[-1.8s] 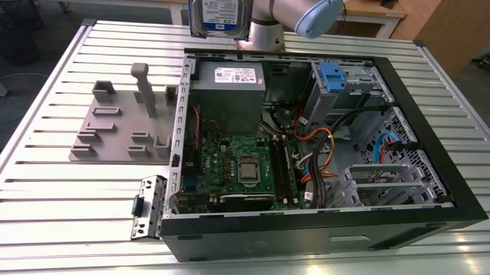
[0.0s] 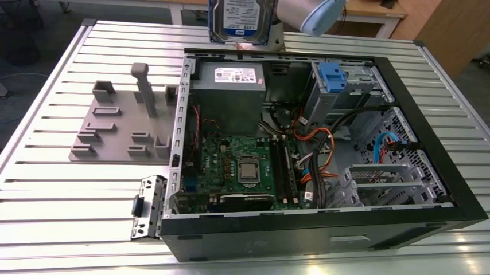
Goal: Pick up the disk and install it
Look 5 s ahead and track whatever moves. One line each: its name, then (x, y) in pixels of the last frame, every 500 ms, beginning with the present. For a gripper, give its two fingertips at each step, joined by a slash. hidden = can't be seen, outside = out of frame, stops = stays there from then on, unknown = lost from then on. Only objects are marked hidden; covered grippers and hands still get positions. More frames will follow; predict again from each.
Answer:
hard disk in blue caddy: (242, 5) (247, 6) (255, 8) (262, 9) (269, 10) (276, 11) (283, 11) (290, 12) (296, 13) (304, 14) (312, 15)
gripper: outside outside outside outside outside outside outside outside outside outside/(297, 1) outside/(305, 2)

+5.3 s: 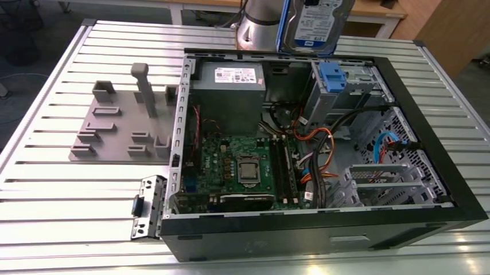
hard disk in blue caddy: (316, 15) (322, 18) (327, 21) (332, 24) (337, 28) (341, 34) (345, 40) (348, 45) (350, 49) (352, 53) (354, 57)
gripper: outside/(310, 3) outside/(319, 4) outside/(324, 8) (323, 4)/(326, 14) (325, 10)/(329, 19) (327, 15)/(331, 25) (330, 21)/(334, 32) (332, 27)/(336, 38) (334, 31)/(339, 43) (336, 36)/(341, 48) (338, 40)/(343, 53)

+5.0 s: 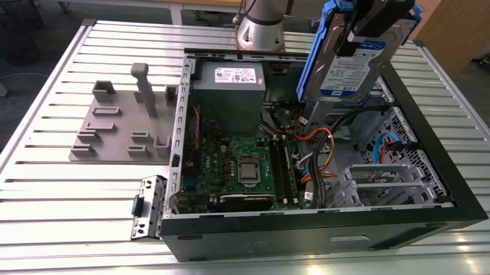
hard disk in blue caddy: (354, 57) (357, 61) (359, 65) (362, 69) (364, 73) (366, 77) (368, 81) (370, 85) (374, 93) (376, 100) (381, 109)
gripper: (338, 40)/(343, 53) (340, 45)/(345, 58) (342, 49)/(347, 62) (344, 53)/(349, 67) (346, 57)/(351, 72) (347, 61)/(353, 76) (349, 65)/(355, 81) (351, 70)/(357, 85) (354, 77)/(360, 93) (357, 84)/(363, 101) (361, 95)/(368, 113)

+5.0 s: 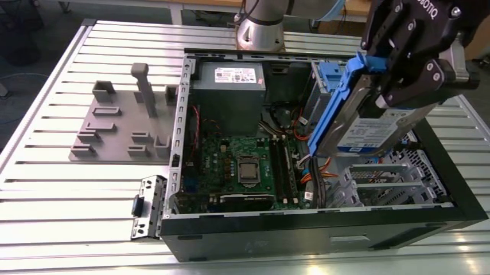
hard disk in blue caddy: (381, 109) (381, 113) (386, 117) (395, 121) (407, 125) (419, 128) (424, 129) (427, 130) (428, 131) (426, 133) (424, 137)
gripper: (361, 95)/(368, 113) (361, 99)/(368, 118) (366, 102)/(373, 122) (377, 106)/(384, 125) (388, 111)/(396, 130) (404, 113)/(413, 132) (414, 115)/(423, 134) (415, 116)/(424, 135) (415, 116)/(424, 135) (413, 118)/(422, 137) (411, 121)/(420, 140)

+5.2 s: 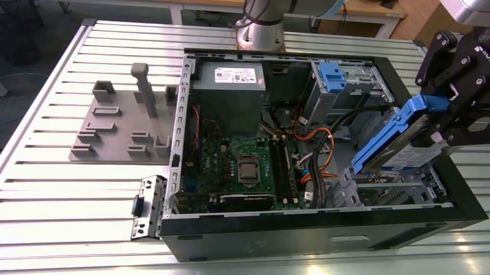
hard disk in blue caddy: (423, 138) (423, 142) (424, 145) (424, 147) (420, 150) (417, 154) (412, 158) (408, 161) (402, 166) (394, 172) (386, 178)
gripper: (411, 123)/(419, 142) (411, 127)/(420, 146) (412, 130)/(421, 149) (413, 133)/(422, 152) (410, 136)/(419, 155) (406, 140)/(414, 159) (402, 144)/(410, 162) (398, 148)/(406, 166) stops

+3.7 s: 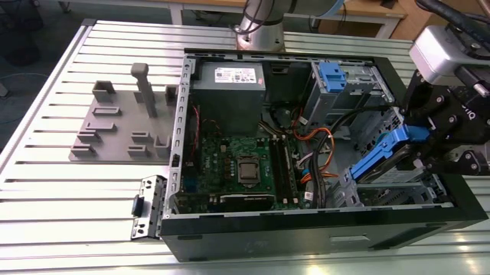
hard disk in blue caddy: (407, 163) (399, 169) (391, 174) (382, 180) (374, 186) stops
gripper: (398, 148)/(405, 166) (397, 148)/(405, 167) (397, 146)/(406, 169) (397, 146)/(406, 169) (404, 139)/(415, 162) (404, 138)/(414, 161) (405, 146)/(409, 156) (403, 154)/(404, 155) (408, 157)/(408, 157) (415, 157)/(415, 157) (423, 156)/(423, 156)

